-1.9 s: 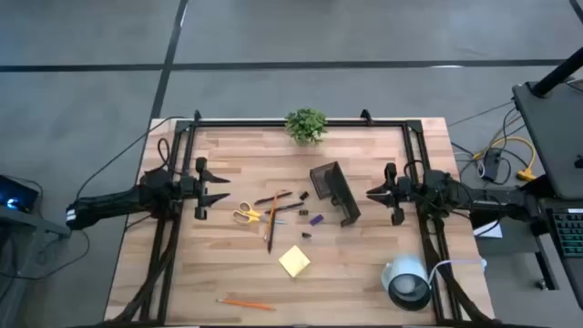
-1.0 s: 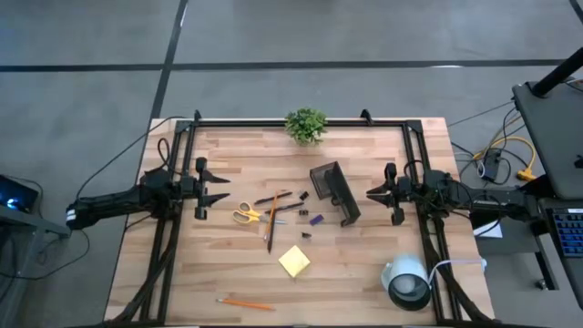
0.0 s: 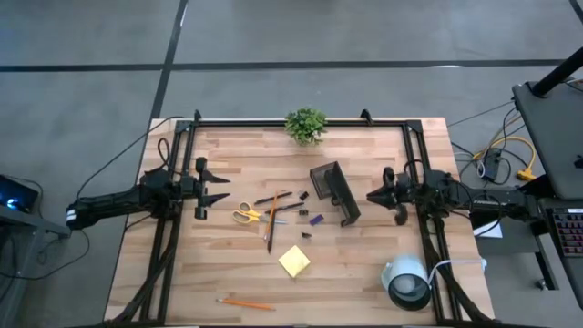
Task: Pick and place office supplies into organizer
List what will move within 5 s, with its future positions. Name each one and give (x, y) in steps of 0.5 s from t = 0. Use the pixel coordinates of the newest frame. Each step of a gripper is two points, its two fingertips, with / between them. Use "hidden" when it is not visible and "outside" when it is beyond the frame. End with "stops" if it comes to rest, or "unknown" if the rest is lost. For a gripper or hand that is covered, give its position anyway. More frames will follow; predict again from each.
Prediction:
robot's right gripper: (366, 198)/(366, 197) (350, 200)/(350, 199) (334, 225)/(335, 224) (340, 228)/(341, 226) (322, 249)/(323, 248) (305, 203)/(313, 196) (303, 198)/(311, 190) (303, 220)/(304, 209) (310, 224)/(307, 214) (331, 229)/(338, 220) (337, 236)/(347, 231)

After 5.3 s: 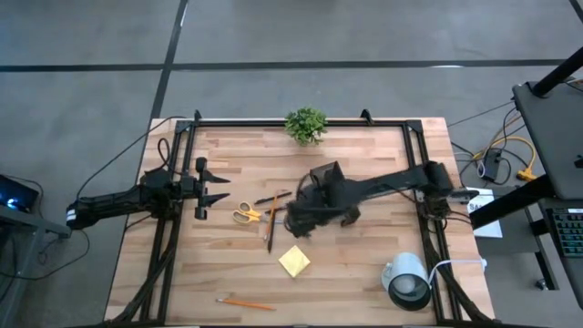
robot's left gripper: (231, 184)/(231, 194) (231, 184)/(231, 194) (231, 184)/(231, 194) (231, 184)/(231, 194) (231, 184)/(231, 194) (225, 173)/(225, 183) (219, 155)/(217, 158) (258, 174)/(258, 176) (298, 185)/(299, 182) (317, 189)/(320, 187) (324, 181)/(327, 179)
robot's right gripper: (309, 223)/(317, 219) (290, 204)/(291, 200) (303, 196)/(303, 196) (303, 185)/(303, 185) (304, 205)/(304, 205) (333, 173)/(337, 170) (343, 186)/(354, 181) (366, 157)/(376, 154) (383, 157)/(393, 154) stops

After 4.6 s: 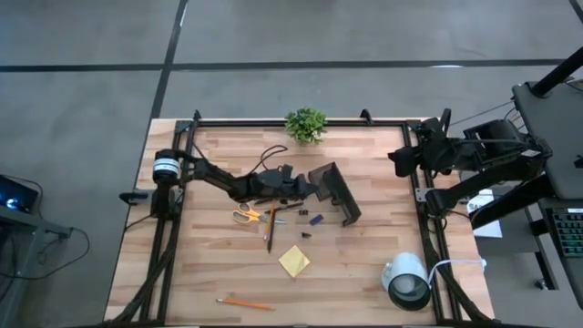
black mesh desk organizer: (333, 193) (336, 190) (327, 180) (301, 167) (293, 164) (309, 172) (316, 176) stops
robot's left gripper: (316, 189)/(320, 186) (325, 180)/(328, 178) (319, 166)/(319, 166) (297, 161)/(297, 161) (298, 169)/(298, 169) (317, 180)/(317, 180) (329, 182)/(329, 182) (320, 176)/(319, 188) (280, 189)/(283, 195) (272, 188)/(276, 191) (264, 188)/(267, 191)
robot's right gripper: (387, 155)/(397, 152) (387, 155)/(397, 152) (387, 156)/(396, 152) (386, 157)/(396, 152) (384, 161)/(394, 155) (382, 163)/(392, 157) (382, 171)/(391, 164) (382, 188)/(388, 177) (367, 193)/(368, 180) (352, 196)/(346, 186) (338, 196)/(332, 188)

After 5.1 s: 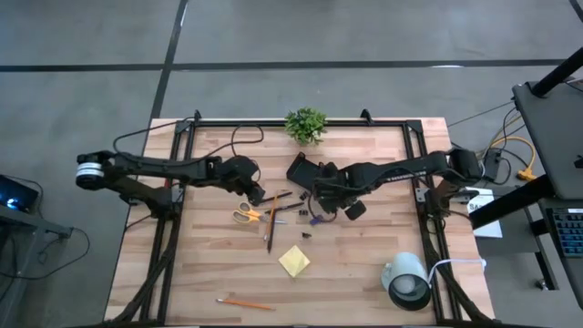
black mesh desk organizer: (317, 179) (328, 171) (337, 172) (343, 171) stops
robot's right gripper: (336, 196)/(331, 189) (329, 203)/(329, 203) (310, 183)/(310, 183) (313, 160)/(314, 160) (306, 159)/(312, 154) (307, 207)/(303, 198) (306, 216)/(304, 206) (304, 214)/(304, 212) (328, 188)/(328, 188) (324, 202)/(324, 200) (310, 214)/(311, 204)

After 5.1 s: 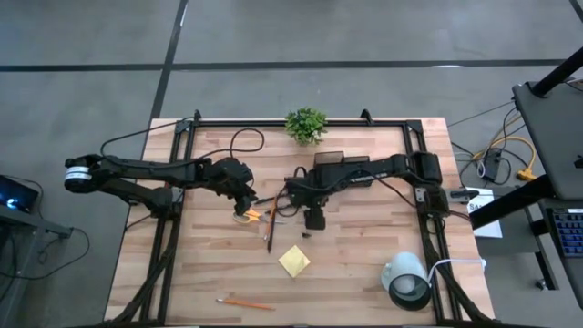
robot's right gripper: (309, 214)/(309, 204) (309, 217)/(309, 208) (307, 212)/(307, 211) (335, 182)/(335, 182) (332, 170)/(333, 170) (312, 198)/(310, 190) (300, 192)/(297, 185) (296, 188)/(293, 180) (302, 191)/(300, 180) (312, 191)/(312, 180) (330, 175)/(335, 165)

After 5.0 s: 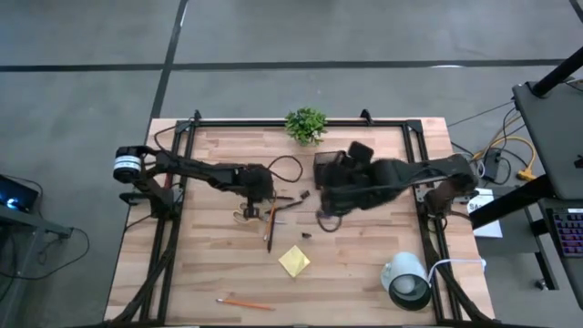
orange pencil: (271, 215) (271, 215) (271, 215) (271, 215) (271, 215) (268, 210) (281, 157) (283, 163) (289, 166) stops
robot's left gripper: (265, 195)/(265, 195) (272, 172)/(272, 172) (267, 190)/(270, 193) (274, 196)/(280, 199) (276, 200)/(282, 204) (279, 198)/(279, 199) (285, 132)/(285, 133) (279, 139)/(279, 140) (291, 151)/(291, 152) (288, 146)/(288, 146) (292, 145)/(292, 145)
robot's right gripper: (330, 175)/(335, 165) (342, 181)/(346, 174) (348, 177)/(354, 168) (350, 165)/(358, 156) (352, 164)/(360, 154) (352, 164)/(359, 155) (353, 159)/(362, 152) (315, 166)/(322, 156) (290, 181)/(297, 169) (311, 177)/(317, 166) (294, 182)/(300, 172)

